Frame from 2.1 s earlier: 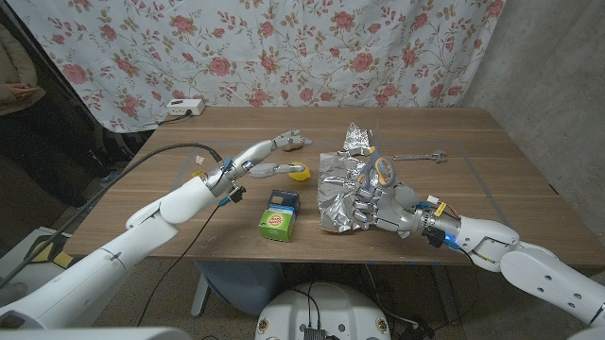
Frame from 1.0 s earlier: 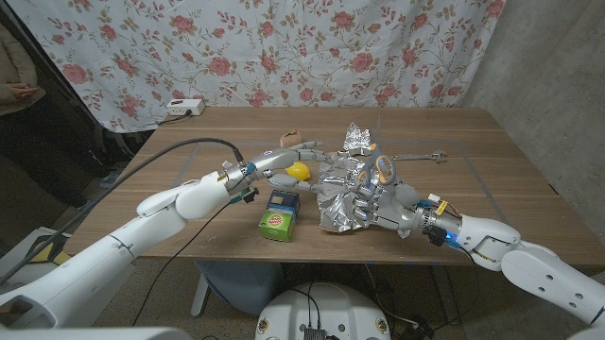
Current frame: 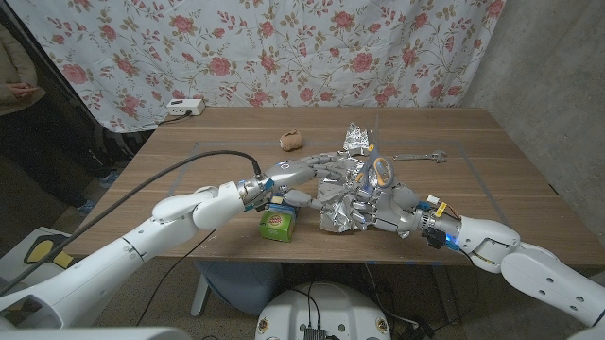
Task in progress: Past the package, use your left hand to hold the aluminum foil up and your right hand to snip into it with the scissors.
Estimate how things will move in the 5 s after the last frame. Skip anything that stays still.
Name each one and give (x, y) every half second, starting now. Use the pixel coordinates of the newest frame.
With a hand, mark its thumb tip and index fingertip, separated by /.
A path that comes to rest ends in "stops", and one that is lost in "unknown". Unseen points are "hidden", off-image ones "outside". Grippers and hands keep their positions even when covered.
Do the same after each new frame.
aluminum foil sheet: (352, 185) (352, 185) (352, 185) (352, 185) (352, 185) (353, 185) (354, 186) (355, 187) (359, 189) (350, 180) (347, 173)
left robot hand: (321, 206)/(346, 178) (324, 211)/(346, 183) (326, 216)/(346, 189) (328, 220)/(344, 192) (330, 223)/(341, 196) (331, 226)/(337, 201) (331, 225)/(333, 205) (330, 222)/(330, 208) (329, 219)/(331, 207) (327, 213)/(330, 200) (325, 205)/(330, 192)

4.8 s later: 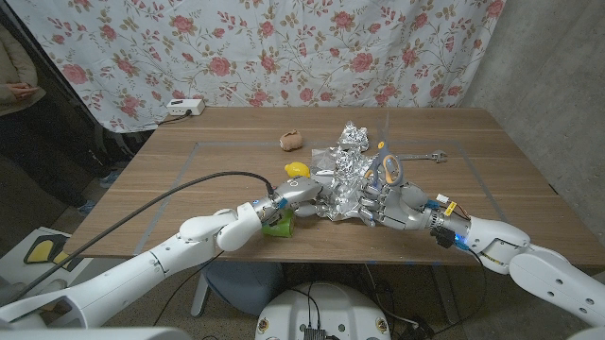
aluminum foil sheet: (347, 176) (347, 170) (349, 166) (352, 162) (354, 158) (355, 152) (356, 146) (357, 140) stops
gray and orange scissors: (382, 172) (380, 173) (378, 176) (375, 180) (373, 184) (372, 192) (371, 199) (369, 206) (369, 211) (370, 213) (371, 215)
left robot hand: (325, 208)/(330, 195) (325, 200)/(329, 187) (325, 193)/(329, 180) (324, 187)/(329, 173) (323, 180)/(329, 166) (324, 175)/(329, 160) (325, 170)/(330, 155) (323, 164)/(329, 149) stops
right robot hand: (392, 178)/(365, 189) (390, 178)/(362, 189) (388, 182)/(360, 192) (386, 186)/(359, 195) (383, 190)/(357, 199) (382, 197)/(357, 207) (380, 203)/(356, 215) (378, 210)/(354, 222) (379, 214)/(356, 228) stops

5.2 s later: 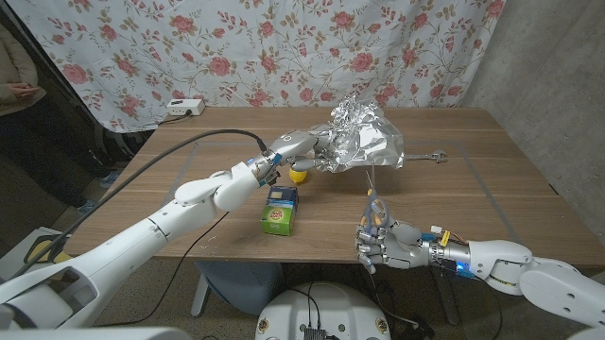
aluminum foil sheet: (357, 137) (357, 140) (356, 144) (357, 146) (358, 147) (357, 149) (360, 152) stops
left robot hand: (322, 162)/(328, 147) (322, 165)/(328, 149) (322, 167)/(328, 152) (324, 168)/(330, 153) (325, 168)/(331, 153) (325, 169)/(331, 154) (327, 172)/(333, 157) (330, 173)/(336, 158) stops
right robot hand: (381, 218)/(360, 231) (382, 217)/(362, 231) (384, 216)/(363, 231) (384, 214)/(365, 230) (381, 219)/(361, 236) (381, 219)/(362, 236) (382, 216)/(364, 234) (378, 214)/(365, 234) (369, 214)/(365, 236) (366, 221)/(366, 237) (364, 227)/(366, 238)

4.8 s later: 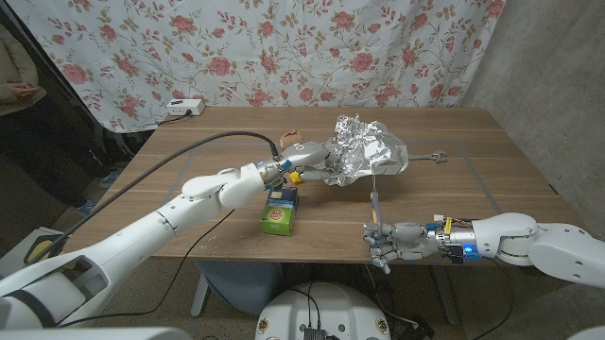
aluminum foil sheet: (364, 152) (364, 151) (363, 150) (360, 148) (358, 146) (357, 144) (356, 142) (356, 140) (355, 137) stops
gray and orange scissors: (376, 217) (376, 217) (375, 216) (375, 214) (375, 212) (376, 209) (377, 207) (379, 207) stops
left robot hand: (334, 175)/(338, 160) (334, 175)/(338, 160) (334, 175)/(338, 159) (330, 173)/(334, 157) (327, 171)/(332, 155) (326, 169)/(331, 153) (327, 166)/(331, 151) stops
right robot hand: (365, 226)/(366, 238) (364, 230)/(367, 239) (364, 232)/(368, 240) (363, 231)/(369, 238) (364, 229)/(371, 236) (366, 228)/(373, 235) (368, 226)/(375, 233) (370, 225)/(377, 232) stops

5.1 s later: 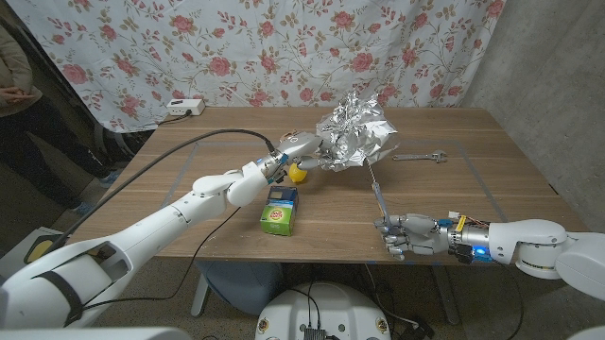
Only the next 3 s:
gray and orange scissors: (381, 204) (382, 201) (381, 202) (379, 202) (375, 201) (370, 201) (366, 200)
right robot hand: (375, 222)/(380, 230) (373, 220)/(380, 227) (372, 221)/(379, 228) (370, 221)/(377, 228) (366, 221)/(373, 227) (362, 221)/(369, 227) (357, 221)/(365, 227)

